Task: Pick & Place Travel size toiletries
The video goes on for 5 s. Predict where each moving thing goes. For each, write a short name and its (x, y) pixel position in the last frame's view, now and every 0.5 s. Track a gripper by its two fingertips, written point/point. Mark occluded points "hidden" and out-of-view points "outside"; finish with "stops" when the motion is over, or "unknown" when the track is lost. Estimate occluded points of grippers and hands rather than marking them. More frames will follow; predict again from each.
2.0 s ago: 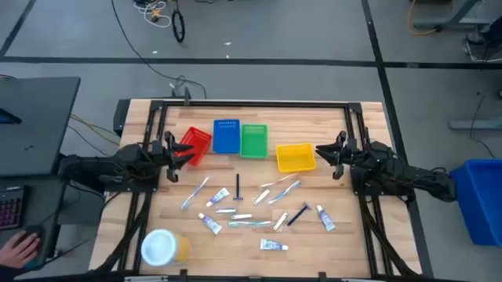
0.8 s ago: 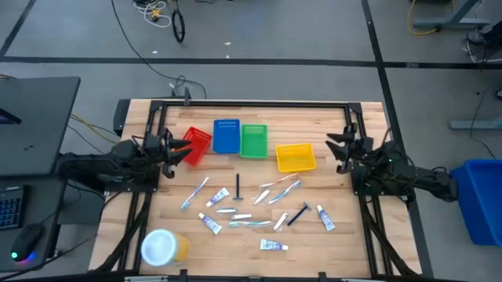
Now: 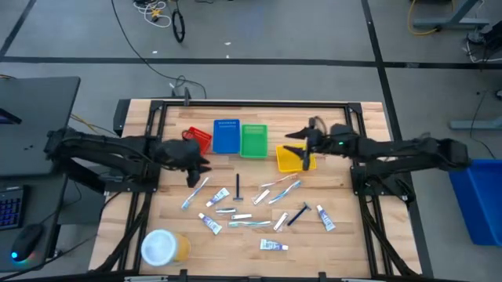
wrapped blue toothbrush: (195, 193) (195, 193) (195, 193) (195, 193) hidden (192, 146) stops
robot's left gripper: (210, 165)/(212, 171) (196, 186)/(200, 191) (194, 188)/(200, 194) (198, 190)/(200, 192) (204, 166)/(205, 167) (196, 134)/(196, 135) (195, 142)/(196, 143) (190, 141)/(193, 144) (189, 134)/(195, 139) (208, 143)/(213, 149) (214, 169)/(217, 176)

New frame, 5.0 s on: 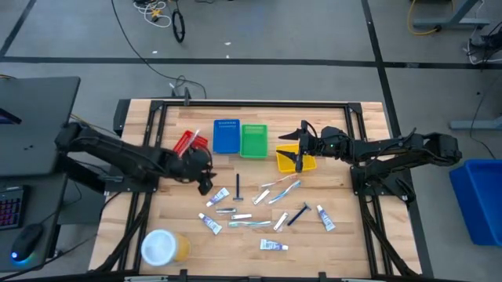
small toothpaste tube: (218, 197) (218, 197) (217, 198) (217, 199) (215, 198) hidden (226, 135) stops
robot's left gripper: (214, 169)/(217, 176) (215, 196)/(217, 203) (210, 200)/(213, 207) (211, 201)/(212, 205) (213, 195)/(215, 198) (226, 158)/(228, 161) (221, 141)/(223, 143) (220, 140)/(222, 143) (219, 141)/(222, 144) (220, 139)/(224, 145) (225, 132)/(227, 138)

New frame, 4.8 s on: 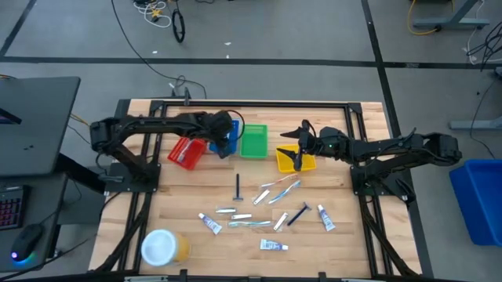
black razor: (299, 214) (299, 214) (299, 214) (299, 214) (299, 214) (292, 202) (276, 171) (262, 147) (258, 143) stops
robot's left gripper: (226, 136)/(228, 142) (216, 132)/(218, 138) (222, 142)/(224, 148) stops
robot's right gripper: (277, 149)/(281, 135) (278, 159)/(279, 144) (283, 193)/(280, 179) (297, 223)/(294, 211) (299, 222)/(295, 212) (296, 217)/(295, 214) (279, 194)/(278, 190) (258, 142)/(260, 139) (251, 141)/(252, 139) (255, 141)/(256, 139) (256, 144)/(259, 141)

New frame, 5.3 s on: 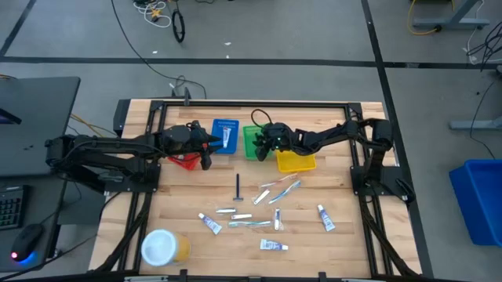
wrapped nail clipper: (261, 197) (261, 197) (261, 197) (261, 197) (261, 197) (261, 197) (261, 197) (267, 184) (281, 163) (295, 152) (294, 157)
robot's right gripper: (253, 142)/(258, 137) (250, 148)/(253, 141) (265, 183)/(264, 175) (271, 193)/(270, 185) (266, 198)/(263, 187) (265, 202)/(261, 193) (264, 199)/(262, 194) (261, 197)/(260, 193) (286, 163)/(287, 159) (294, 153)/(296, 150) (294, 159)/(296, 155)

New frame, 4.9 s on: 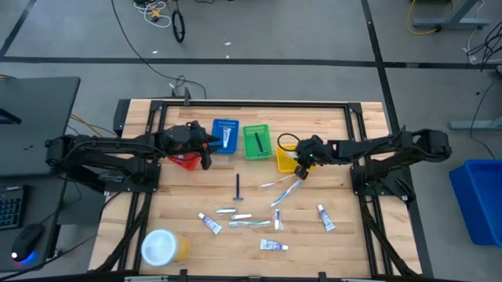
wrapped pink toothbrush: (278, 181) (278, 181) (278, 181) (278, 181) (278, 181) hidden (271, 179) (259, 165) (250, 156) (247, 155) (245, 153)
robot's left gripper: (221, 140)/(223, 145) (221, 139)/(223, 144) (221, 139)/(223, 144) (221, 139)/(223, 144) (221, 139)/(223, 144) (221, 139)/(223, 144) (221, 139)/(223, 144) (228, 143)/(229, 149) (243, 150)/(243, 160) (251, 148)/(250, 160) (251, 149)/(251, 153)
robot's right gripper: (295, 159)/(296, 156) (293, 160)/(296, 155) (278, 157)/(281, 149) (271, 184)/(271, 175) (266, 188)/(265, 180) (268, 188)/(267, 182) (260, 182)/(260, 180) (250, 154)/(250, 152) (240, 154)/(240, 152) (240, 151)/(240, 149) (240, 149)/(240, 147)

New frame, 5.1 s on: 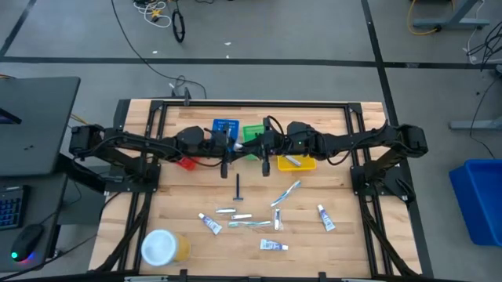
wrapped pink toothbrush: (245, 153) (245, 151) (229, 148) (202, 146) (195, 148) stops
robot's left gripper: (251, 149)/(251, 152) (250, 148)/(250, 149) (234, 138)/(234, 140) (193, 136)/(194, 137) (190, 141)/(192, 142) (190, 143)/(192, 146) (190, 141)/(195, 147) (215, 139)/(218, 146) (226, 158)/(227, 164) (224, 183)/(224, 189) (217, 206)/(216, 215)
robot's right gripper: (240, 146)/(240, 145) (243, 146)/(244, 138) (263, 151)/(265, 142) (272, 151)/(274, 143) (273, 152)/(275, 144) (273, 152)/(275, 144) (273, 152)/(275, 144) (272, 154)/(275, 146) (269, 156)/(272, 144) stops

